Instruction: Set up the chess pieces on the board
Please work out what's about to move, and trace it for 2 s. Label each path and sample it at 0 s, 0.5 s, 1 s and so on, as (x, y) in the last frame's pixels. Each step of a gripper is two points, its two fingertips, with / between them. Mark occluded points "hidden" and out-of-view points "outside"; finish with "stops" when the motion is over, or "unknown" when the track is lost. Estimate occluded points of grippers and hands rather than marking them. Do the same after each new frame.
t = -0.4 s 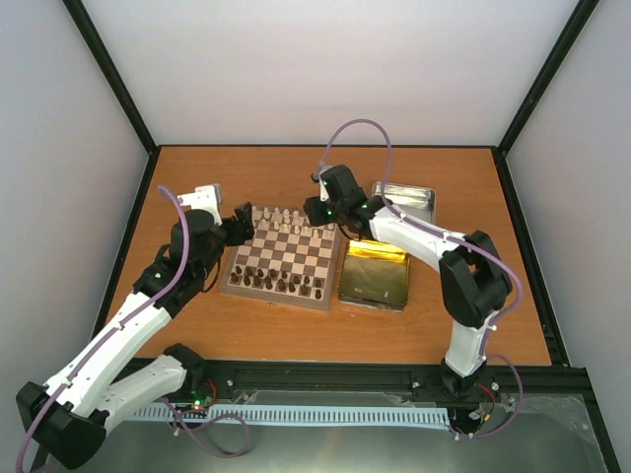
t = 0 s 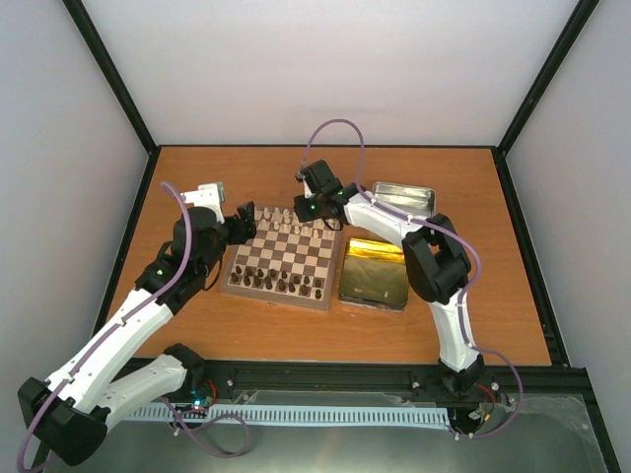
left gripper: (252, 202)/(251, 207) (254, 203)/(253, 208) (254, 203)/(253, 208) (257, 202)/(256, 207) (234, 205)/(235, 209)
right gripper: (308, 209)/(309, 213) (307, 212)/(309, 216) (307, 214)/(309, 218) (306, 206)/(308, 212) (368, 208)/(371, 213)

